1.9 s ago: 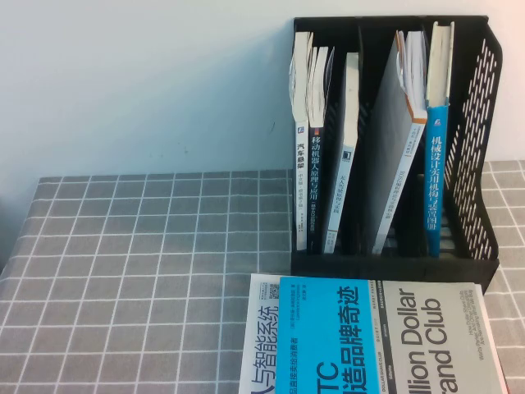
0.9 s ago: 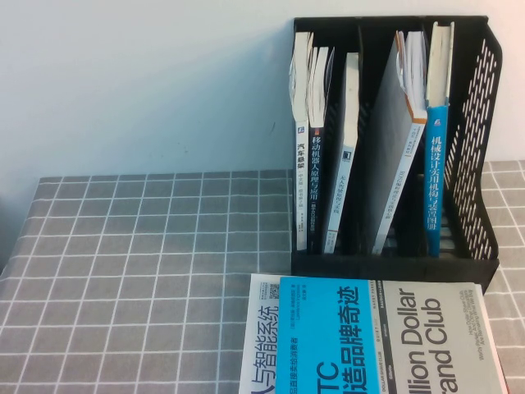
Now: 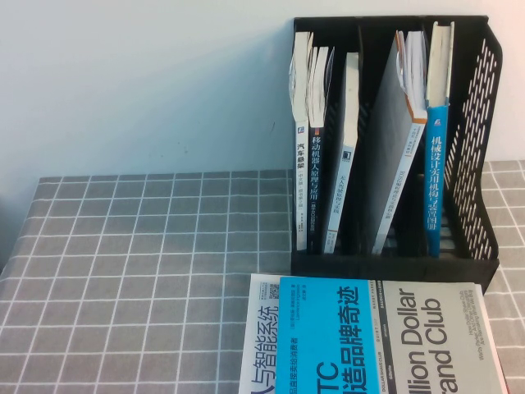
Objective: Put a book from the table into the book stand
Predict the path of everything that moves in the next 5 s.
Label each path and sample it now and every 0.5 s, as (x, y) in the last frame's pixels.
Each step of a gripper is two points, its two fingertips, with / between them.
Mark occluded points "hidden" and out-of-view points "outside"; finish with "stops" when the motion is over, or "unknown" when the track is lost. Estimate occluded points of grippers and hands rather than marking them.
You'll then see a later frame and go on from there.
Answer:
robot's left gripper: outside outside outside outside outside outside outside outside outside (72, 327)/(72, 327) (152, 338)/(152, 338)
robot's right gripper: outside outside outside outside outside outside outside outside outside outside (510, 354)/(510, 354)

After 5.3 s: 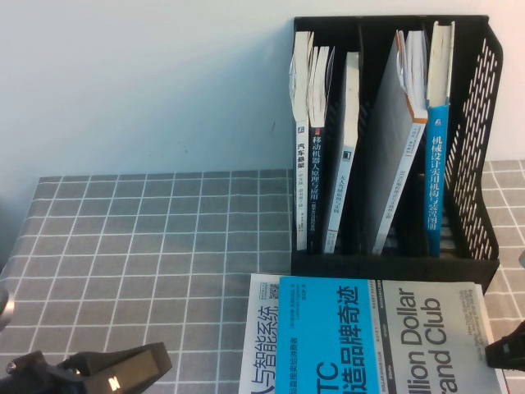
blue and gray DTC book: (386, 355) (355, 350) (323, 347) (313, 346) (313, 346) (313, 346) (313, 346) (313, 346) (313, 346) (312, 346) (305, 339)
robot's left gripper: (167, 339)/(167, 339) (179, 324)/(179, 324) (203, 309)/(204, 309) (224, 315)/(244, 298) (168, 322)/(182, 300) (189, 338)/(200, 307) (209, 342)/(221, 314) (221, 346)/(235, 320) (223, 347)/(237, 322) (221, 345)/(232, 329) (220, 334)/(225, 326)
robot's right gripper: (491, 348)/(491, 348) (456, 341)/(456, 341) (426, 331)/(426, 331) (414, 331)/(414, 331) (414, 331)/(414, 331) (414, 331)/(414, 331) (414, 331)/(414, 331) (413, 331)/(414, 331) (413, 331)/(413, 331) (412, 332)/(412, 332) (413, 335)/(413, 335)

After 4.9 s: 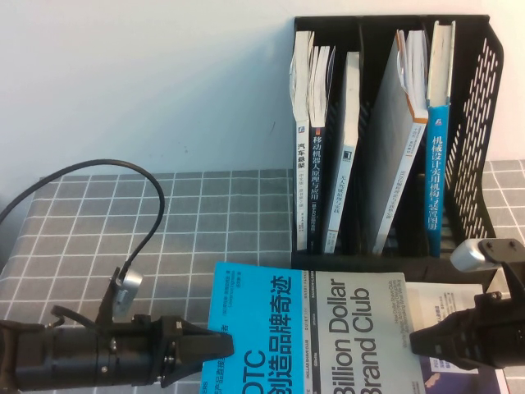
blue and gray DTC book: (310, 344) (283, 322) (267, 275) (244, 135) (400, 93) (422, 57) (436, 52) (447, 72) (453, 129) (454, 167) (456, 181)
robot's left gripper: (223, 339)/(228, 331) (195, 292)/(200, 284) (174, 243)/(181, 237) (136, 75)/(145, 66) outside outside outside outside (435, 24)/(455, 24) (442, 55)/(481, 54) outside
robot's right gripper: (413, 333)/(413, 333) (421, 322)/(421, 322) (452, 266)/(452, 266) outside (518, 202)/(518, 202) outside outside outside outside outside outside

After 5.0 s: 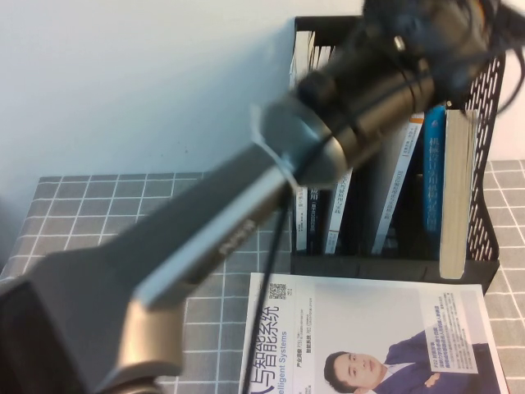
blue and gray DTC book: (456, 181) (457, 171) (457, 161) (460, 156) (472, 167) (484, 178) (487, 186) (487, 186) (482, 163) (472, 141) (463, 132)
hardcover book with blue spine: (434, 140) (433, 140) (433, 140) (434, 140) (441, 140) (447, 141) (449, 141) (449, 141) (448, 141) (445, 141) (443, 141)
robot's left gripper: outside outside outside outside (291, 60)/(291, 60) (242, 240)/(242, 240) (246, 237)/(246, 237) (246, 238)/(246, 238) (247, 233)/(247, 233) (246, 231)/(246, 231) (248, 238)/(248, 238)
robot's right gripper: outside (520, 362)/(520, 362) (432, 271)/(432, 271) (418, 174)/(418, 174) (435, 107)/(435, 107) (437, 81)/(437, 81) (436, 63)/(436, 63) (450, 300)/(450, 300) (489, 254)/(489, 254) (486, 154)/(486, 154) (470, 149)/(470, 149)

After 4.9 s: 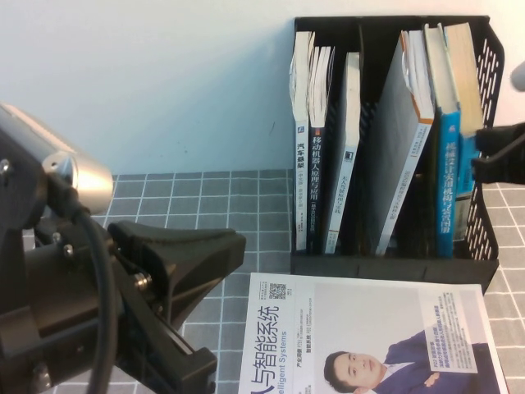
blue and gray DTC book: (463, 131) (466, 137) (469, 144) stops
robot's left gripper: (248, 233)/(248, 233) (246, 250)/(246, 250) (227, 195)/(227, 195) (106, 252)/(106, 252) (96, 261)/(96, 261) (96, 261)/(96, 261) (70, 307)/(70, 307) outside outside stops
robot's right gripper: (478, 137)/(478, 137) (470, 153)/(470, 153) (472, 154)/(472, 154) outside outside outside outside outside outside outside outside

